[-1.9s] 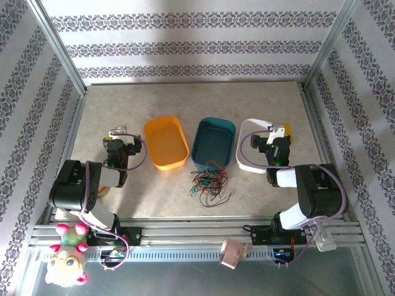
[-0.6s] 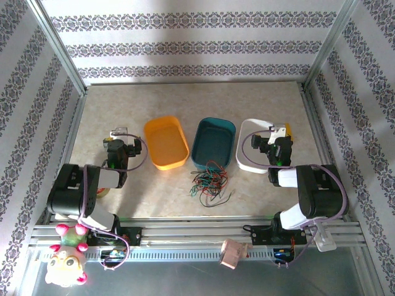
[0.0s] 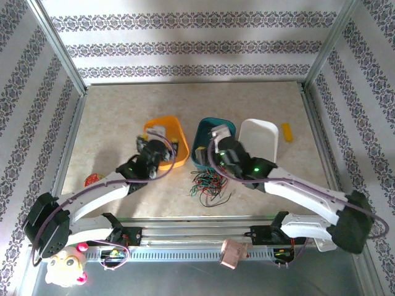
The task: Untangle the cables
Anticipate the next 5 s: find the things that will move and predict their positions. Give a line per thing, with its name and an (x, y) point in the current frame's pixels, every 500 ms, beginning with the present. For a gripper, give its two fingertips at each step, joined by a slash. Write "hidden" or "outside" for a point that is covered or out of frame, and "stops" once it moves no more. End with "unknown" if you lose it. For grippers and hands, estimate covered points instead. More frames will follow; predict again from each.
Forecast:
red cable: (213, 176) (213, 176) (214, 175) (214, 175) (219, 171) (228, 162) (236, 152) (240, 138) (243, 123) (253, 120) (263, 117)
black cable: (213, 192) (213, 192) (213, 192) (213, 192) (212, 192) (210, 194) (207, 195) (205, 196) stops
robot's left gripper: (148, 136)/(171, 139) (161, 165)/(182, 173) (180, 177)/(197, 192) (196, 171)/(213, 186) (208, 168)/(219, 177) (197, 176)/(208, 183) (191, 176)/(205, 186) (185, 176)/(203, 188) stops
robot's right gripper: (202, 148)/(221, 141) (203, 165)/(217, 162) (204, 165)/(207, 164) (218, 160)/(218, 160) (230, 150)/(230, 150) (244, 136)/(244, 136) (282, 117)/(283, 117) (293, 82)/(293, 82) (285, 65)/(285, 65) (296, 42)/(296, 42) (285, 82)/(285, 82)

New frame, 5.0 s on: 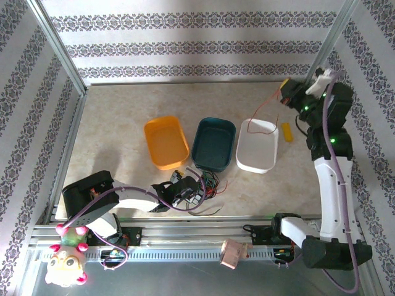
red cable: (263, 117) (258, 152) (256, 154) (257, 151) stops
red cable: (211, 186) (211, 186) (211, 186) (211, 186) (211, 186) (211, 186) (211, 184) (215, 175) (230, 160) (256, 127) (267, 108)
black cable: (206, 179) (206, 179) (206, 179) (206, 179) (206, 179) (206, 179) (205, 177) (203, 169) stops
black cable: (204, 197) (204, 197) (204, 197) (204, 197) (204, 197) (204, 197) (206, 195) (210, 184) stops
teal plastic bin: (214, 144) (214, 144) (214, 144) (214, 144) (214, 144) (214, 144) (214, 144) (214, 135) stops
robot's left gripper: (184, 176)/(201, 188) (186, 172)/(204, 185) (184, 164)/(204, 174) (176, 156)/(197, 161) (177, 164)/(197, 171) (178, 174)/(197, 184) (181, 175)/(197, 184) (193, 177)/(197, 179) (193, 177)/(197, 179) (191, 176)/(197, 179) (188, 175)/(197, 179)
robot's right gripper: (285, 81)/(285, 81) (279, 131)/(280, 131) (259, 143)/(260, 144) (253, 132)/(267, 139) (222, 168)/(234, 169) (221, 183)/(230, 184) (224, 183)/(225, 183) (242, 155)/(242, 155) (278, 123)/(278, 123) (309, 81)/(309, 81) (336, 39)/(337, 39)

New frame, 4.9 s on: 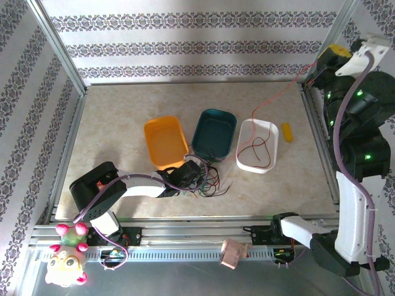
red cable: (267, 108) (269, 109) (263, 121) (249, 144) (251, 147) (253, 150) stops
robot's left gripper: (188, 175)/(197, 179) (186, 174)/(197, 179) (186, 174)/(197, 179) (185, 174)/(197, 179) (185, 174)/(197, 179) (184, 173)/(197, 179) (181, 171)/(196, 179) (176, 160)/(197, 168) (172, 161)/(193, 167) (178, 167)/(197, 175) (187, 174)/(202, 183)
robot's right gripper: (331, 47)/(331, 47) (340, 27)/(340, 27) (309, 76)/(309, 76) (285, 119)/(285, 119) (313, 126)/(313, 126) (274, 130)/(275, 130) (253, 141)/(258, 142) (254, 126)/(266, 130) (222, 148)/(232, 147) (214, 178)/(223, 176) (220, 178)/(229, 177)

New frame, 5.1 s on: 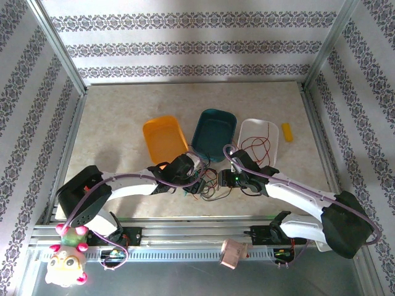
red cable: (206, 184) (206, 183) (204, 184) (202, 185) (199, 184) (198, 184) (207, 181) (240, 156) (246, 152) (242, 152) (242, 152)
black cable: (201, 168) (200, 168) (197, 167) (193, 166) (183, 163) (182, 162) (184, 163) (188, 167) stops
black cable: (210, 187) (208, 186) (203, 186) (199, 187) (189, 185) (188, 185) (191, 184) (200, 180) (200, 181) (198, 184) (197, 184)
green cable: (196, 184) (195, 184) (194, 183) (191, 181) (183, 179) (182, 179) (182, 180) (179, 182) stops
robot's left gripper: (188, 175)/(202, 183) (194, 180)/(194, 180) (192, 177)/(193, 177) (189, 176)/(189, 176) (175, 169)/(175, 169) (172, 171)/(172, 171) (172, 172)/(172, 173) (170, 174)/(170, 175) (170, 176)/(174, 178) (200, 163)/(213, 176) (222, 163)/(232, 173)
robot's right gripper: (220, 178)/(229, 178) (219, 179)/(228, 179) (221, 177)/(229, 178) (218, 179)/(226, 180) (208, 180)/(216, 179) (210, 182)/(216, 180) (223, 175)/(223, 175) (264, 151)/(264, 151) (268, 147)/(268, 147) (254, 149)/(254, 149) (248, 150)/(248, 150)

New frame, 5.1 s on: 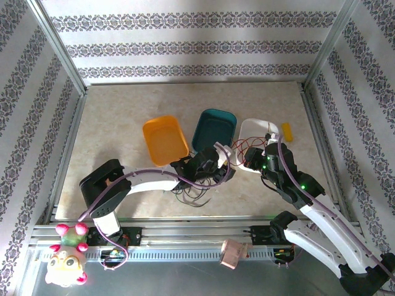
red cable: (242, 152) (249, 147) (256, 142) (253, 147) (253, 149) stops
robot's left gripper: (226, 163)/(233, 169) (224, 165)/(224, 165) (199, 162)/(199, 162) (194, 164)/(194, 164) (190, 163)/(191, 163) (189, 163)/(189, 164) (188, 162)/(188, 162) (187, 162)/(188, 162) (188, 162)/(188, 162) (188, 162)/(188, 162) (193, 152)/(193, 153)
robot's right gripper: (247, 150)/(248, 150) (265, 146)/(265, 147) (279, 139)/(279, 139) (261, 137)/(270, 143) (233, 145)/(242, 147) (230, 141)/(238, 141) (232, 142)/(234, 141) (242, 134)/(242, 134) (248, 150)/(252, 152) (242, 139)/(252, 141) (203, 172)/(212, 170)

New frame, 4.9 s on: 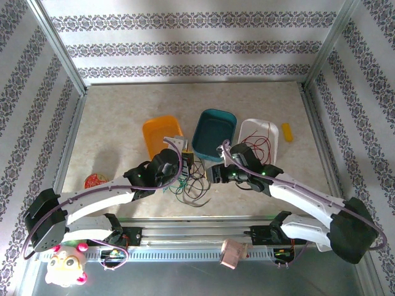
black cable: (190, 164) (190, 159) (192, 158) (190, 155) (189, 155) (193, 161) (212, 145) (223, 126) (213, 139) stops
robot's left gripper: (192, 153)/(192, 153) (194, 146)/(194, 146) (197, 146)/(197, 146) (194, 141)/(194, 142) (190, 139)/(191, 139) (182, 140)/(193, 141) (176, 162)/(190, 164) (175, 163)/(190, 166) (175, 163)/(190, 166) (174, 162)/(189, 165) (161, 158)/(178, 158)
robot's right gripper: (206, 173)/(215, 170) (198, 163)/(208, 160) (194, 152)/(201, 149) (197, 147)/(203, 145) (195, 162)/(204, 159) (199, 155)/(200, 155) (219, 132)/(219, 132) (231, 115)/(232, 115) (217, 125)/(226, 127) (220, 131)/(230, 133) (193, 170)/(201, 168)

